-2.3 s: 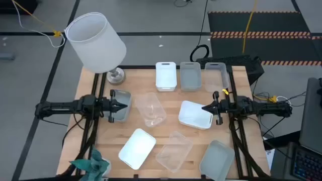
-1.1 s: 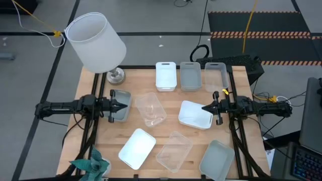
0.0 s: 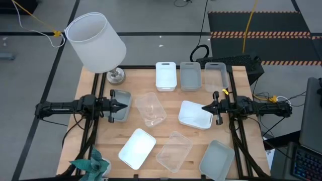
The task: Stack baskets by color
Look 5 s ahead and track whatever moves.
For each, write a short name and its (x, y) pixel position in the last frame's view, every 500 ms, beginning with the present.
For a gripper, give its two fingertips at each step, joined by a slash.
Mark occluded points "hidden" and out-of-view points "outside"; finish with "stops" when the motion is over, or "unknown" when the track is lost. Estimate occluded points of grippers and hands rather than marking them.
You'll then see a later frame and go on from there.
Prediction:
robot's left gripper: (128, 107)/(128, 107) (128, 107)/(128, 107) (128, 105)/(128, 106) (127, 108)/(127, 109) (127, 108)/(127, 108) (122, 106)/(122, 106) (121, 112)/(121, 113) (123, 114)/(123, 115) (126, 115)/(126, 116) (132, 125)/(132, 126) (136, 158)/(133, 165)
robot's right gripper: (201, 110)/(201, 110) (201, 110)/(201, 110) (201, 110)/(201, 110) (201, 110)/(201, 110) (201, 110)/(201, 110) (201, 110)/(201, 110) (201, 110)/(201, 109) (204, 105)/(204, 105) (205, 100)/(204, 99) (199, 101)/(199, 101) (187, 115)/(187, 115)

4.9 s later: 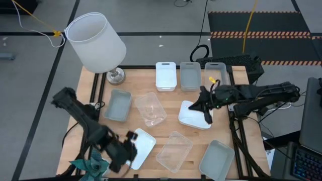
white plastic basket: (137, 148) (137, 148) (137, 148) (137, 142) (137, 137) (145, 139) (149, 139) (148, 142) (149, 143) (155, 141) (161, 127)
robot's left gripper: (136, 154)/(133, 159) (135, 164)/(131, 172) (134, 164)/(131, 169) (133, 164)/(132, 164) (129, 154)/(129, 154) (131, 150)/(131, 150) (132, 150)/(131, 150) (131, 152)/(131, 152) (132, 151)/(131, 152) (142, 140)/(138, 142) (138, 122)/(136, 131)
robot's right gripper: (188, 111)/(188, 110) (188, 118)/(188, 118) (186, 116)/(186, 116) (185, 114)/(185, 114) (179, 121)/(179, 120) (172, 139)/(171, 136) (173, 146)/(169, 139) (171, 152)/(166, 147) (168, 150)/(165, 148) (170, 149)/(169, 149) (169, 144)/(169, 143)

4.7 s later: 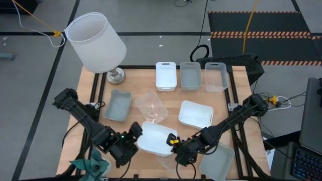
white plastic basket: (157, 139) (164, 119) (170, 105) (170, 108) (172, 112) (168, 112) (161, 116) (159, 124) (163, 121) (166, 114) (170, 103)
robot's left gripper: (143, 133)/(138, 139) (138, 122)/(137, 131) (158, 123)/(158, 133) (166, 117)/(164, 129) (170, 123)/(167, 129) (168, 129)/(167, 130) (163, 135)/(163, 135) (159, 144)/(158, 144) (159, 143)/(159, 143) (165, 126)/(163, 132) (166, 112)/(166, 124)
robot's right gripper: (170, 149)/(170, 149) (170, 138)/(169, 138) (166, 123)/(166, 122) (168, 126)/(168, 125) (171, 131)/(170, 130) (170, 132)/(170, 130) (174, 141)/(172, 132) (179, 141)/(177, 134) (178, 134)/(177, 133) (179, 129)/(179, 129) (176, 120)/(176, 120)

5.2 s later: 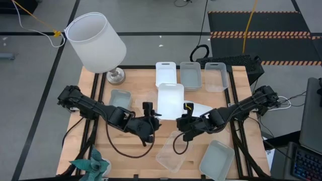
white plastic basket: (171, 102) (171, 102) (172, 103) (170, 93) (168, 83) (167, 73) (167, 61) (168, 67) (167, 69) (166, 71) (166, 72)
robot's left gripper: (162, 115)/(162, 123) (164, 114)/(163, 122) (164, 116)/(163, 120) (163, 118)/(163, 118) (161, 106)/(161, 107) (159, 90)/(159, 90) (159, 80)/(159, 80) (161, 83)/(160, 83) stops
robot's right gripper: (176, 119)/(176, 119) (177, 119)/(177, 119) (177, 119)/(177, 119) (176, 123)/(176, 119) (191, 132)/(190, 122) (197, 134)/(197, 125) stops

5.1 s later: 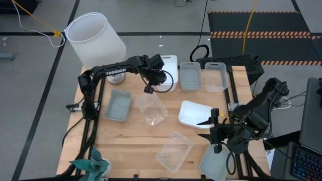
robot's left gripper: (159, 85)/(159, 85) (158, 83)/(158, 83) (159, 83)/(158, 84) (158, 83)/(158, 84) (159, 83)/(158, 84) (161, 81)/(160, 84) (160, 82)/(159, 87) (163, 96)/(163, 98) (159, 91)/(159, 91) (159, 88)/(159, 88) (159, 97)/(159, 98)

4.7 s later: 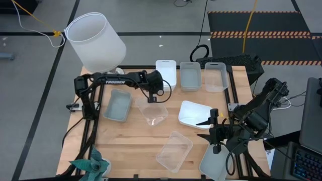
gray plastic basket: (217, 160) (217, 160) (217, 160) (217, 160) (217, 160) (217, 160) (217, 160) (217, 159) (220, 160) (225, 158) (206, 141)
robot's left gripper: (157, 91)/(157, 91) (159, 105)/(159, 106) (153, 113)/(153, 113) (152, 115)/(152, 116) (153, 116)/(153, 116) (155, 113)/(154, 113) (156, 110)/(156, 111) stops
robot's right gripper: (197, 134)/(197, 125) (194, 136)/(194, 127) (194, 160)/(194, 151) (210, 177)/(210, 168) outside outside/(217, 178) outside/(218, 177) (220, 180)/(220, 179) outside (232, 179)/(232, 179) (220, 158)/(220, 158)

